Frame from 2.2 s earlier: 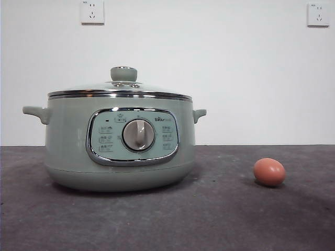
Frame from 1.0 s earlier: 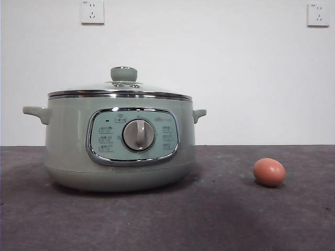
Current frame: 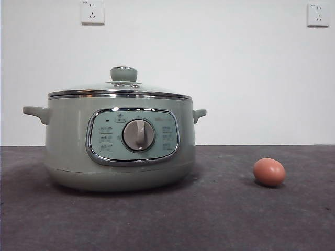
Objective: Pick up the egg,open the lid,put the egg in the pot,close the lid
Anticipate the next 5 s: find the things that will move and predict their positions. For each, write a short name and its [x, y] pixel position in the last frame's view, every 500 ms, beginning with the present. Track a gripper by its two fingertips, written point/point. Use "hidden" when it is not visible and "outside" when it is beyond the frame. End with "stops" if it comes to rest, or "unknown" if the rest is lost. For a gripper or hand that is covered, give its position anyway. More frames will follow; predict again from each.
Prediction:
glass pot lid with knob: [120, 88] [120, 88] [120, 88] [120, 88] [120, 88] [120, 88] [115, 55] [109, 16] hidden hidden hidden
brown egg: [269, 172] [269, 172] [269, 172] [269, 172] [269, 172] [269, 172] [269, 172] [269, 172] [269, 172] [270, 172] [269, 162]
left gripper: outside outside outside [108, 73]/[141, 64] [112, 81]/[137, 76] [114, 81]/[133, 78] [114, 81]/[133, 78] outside outside outside outside
right gripper: outside outside outside outside outside outside outside [274, 73]/[317, 81] [248, 148]/[296, 152] [249, 171]/[290, 171] [254, 160]/[282, 158]

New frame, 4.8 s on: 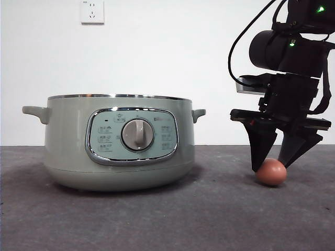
glass pot lid with knob: hidden hidden hidden hidden hidden hidden hidden [92, 24] [117, 76] [120, 85] [121, 87]
brown egg: [271, 172] [266, 146] [194, 64] [136, 75] hidden hidden hidden hidden hidden hidden hidden
left gripper: outside outside outside outside outside outside outside [86, 9]/[106, 6] [111, 66]/[131, 62] [114, 79]/[134, 76] [114, 80]/[135, 77]
right gripper: [255, 172]/[284, 169] [252, 144]/[279, 141] [182, 61]/[207, 62] [120, 94]/[144, 97] [114, 118]/[142, 122] [112, 68]/[149, 75] outside outside outside outside outside

